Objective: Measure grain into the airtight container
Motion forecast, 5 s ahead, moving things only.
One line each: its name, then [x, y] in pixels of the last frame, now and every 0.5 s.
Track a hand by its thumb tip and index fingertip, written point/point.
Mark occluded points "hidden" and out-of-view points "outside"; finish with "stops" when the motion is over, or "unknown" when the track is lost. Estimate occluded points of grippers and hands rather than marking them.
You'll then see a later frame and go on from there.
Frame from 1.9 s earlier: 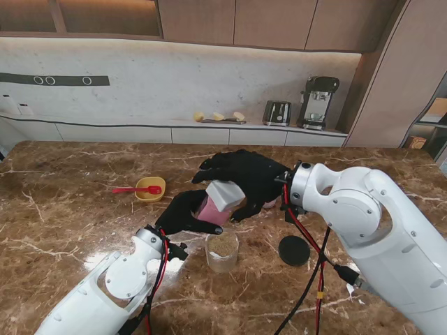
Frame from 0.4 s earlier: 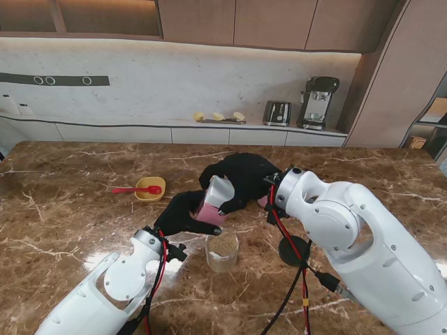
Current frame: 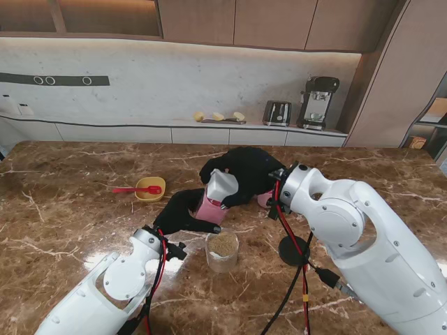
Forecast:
white square cap: [223, 186] [248, 163] [293, 171] [310, 186] [325, 201] [327, 206] [326, 209] [325, 210] [325, 211] hidden hidden
square glass bottle with pink contents: [212, 206] [211, 203] [208, 203] [207, 204] [205, 204] [204, 205] [204, 205] [204, 206] [203, 206] stops
left robot hand: [219, 230]/[207, 191] [216, 228]/[205, 190] [214, 228]/[202, 189] [213, 229]/[201, 190] [212, 230]/[200, 191] [211, 231]/[199, 191] [211, 231]/[198, 191] [211, 232]/[198, 192] [210, 232]/[198, 192] stops
right robot hand: [223, 206]/[205, 181] [246, 182]/[232, 155] [291, 185]/[284, 163] [306, 198]/[301, 178] [321, 211]/[318, 191] [323, 216]/[320, 197] [322, 218]/[320, 199] [318, 217]/[319, 195] [305, 204]/[303, 176] [292, 201]/[288, 170] [278, 204]/[275, 172]

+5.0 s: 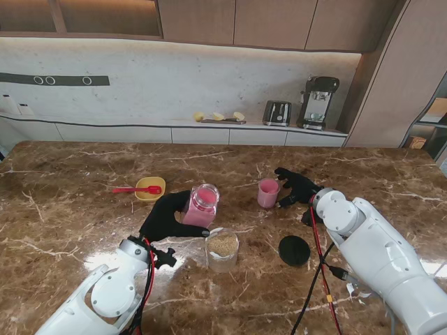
square glass bottle with pink contents: [200, 207] [200, 208] [200, 209] [202, 209] [203, 210] [203, 210] [204, 209] [207, 208] [210, 207] [213, 208] [215, 209]
small pink measuring cup: [268, 193] [268, 193] [268, 196] [268, 196] [268, 195] [267, 195] [269, 195] [279, 185] [283, 170] [276, 166] [260, 171]
left robot hand: [207, 233]/[195, 193] [207, 234]/[194, 194] [207, 234]/[195, 195] [209, 235]/[197, 195] [208, 236]/[197, 196] [208, 236]/[197, 196] [210, 236]/[198, 196] [212, 234]/[201, 195] [215, 233]/[204, 194] [218, 233]/[207, 194] [220, 235]/[209, 196]
right robot hand: [278, 204]/[275, 172] [275, 205]/[269, 177] [275, 209]/[271, 182] [270, 208]/[266, 180] [267, 206]/[259, 183] [263, 204]/[256, 186] [261, 206]/[258, 186] [268, 198]/[268, 176] [268, 186]/[270, 160] [259, 184]/[262, 156] [245, 190]/[247, 159]

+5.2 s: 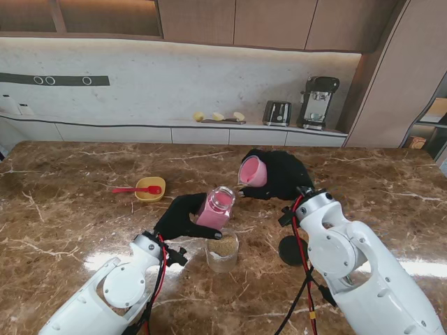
small pink measuring cup: [255, 172] [251, 176] [248, 179] [245, 183] [243, 184] [240, 187] [239, 188] [236, 188] stops
right robot hand: [240, 193]/[242, 161] [238, 197]/[239, 164] [235, 199]/[235, 166] [235, 202]/[231, 169] [235, 201]/[229, 168] [235, 203]/[225, 171] [236, 204]/[223, 172] [238, 201]/[220, 170] [240, 199]/[215, 171] stops

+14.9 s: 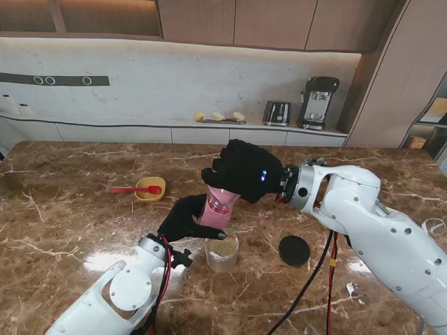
square glass bottle with pink contents: [216, 210] [216, 210] [215, 210] [215, 210] [215, 209] [215, 209] [216, 208] [215, 207] [215, 205] [213, 202] [211, 202]
small pink measuring cup: [224, 188] [225, 188] [225, 188] [226, 188] [228, 187] [231, 186] [235, 185] [237, 182] [241, 177] [250, 167] [261, 162]
left robot hand: [224, 235]/[211, 197] [224, 235]/[211, 197] [223, 235]/[210, 197] [223, 235]/[210, 197] [223, 234]/[210, 197] [223, 234]/[210, 197] [223, 233]/[210, 196] [223, 231]/[210, 194] [222, 229]/[209, 192] [220, 227]/[206, 190] [219, 227]/[205, 189]
right robot hand: [238, 196]/[203, 176] [238, 197]/[203, 176] [238, 197]/[204, 176] [238, 198]/[204, 174] [238, 199]/[207, 173] [238, 200]/[211, 171] [238, 200]/[215, 169] [237, 199]/[219, 165] [236, 194]/[225, 159] [238, 186]/[237, 152] [247, 179]/[249, 149]

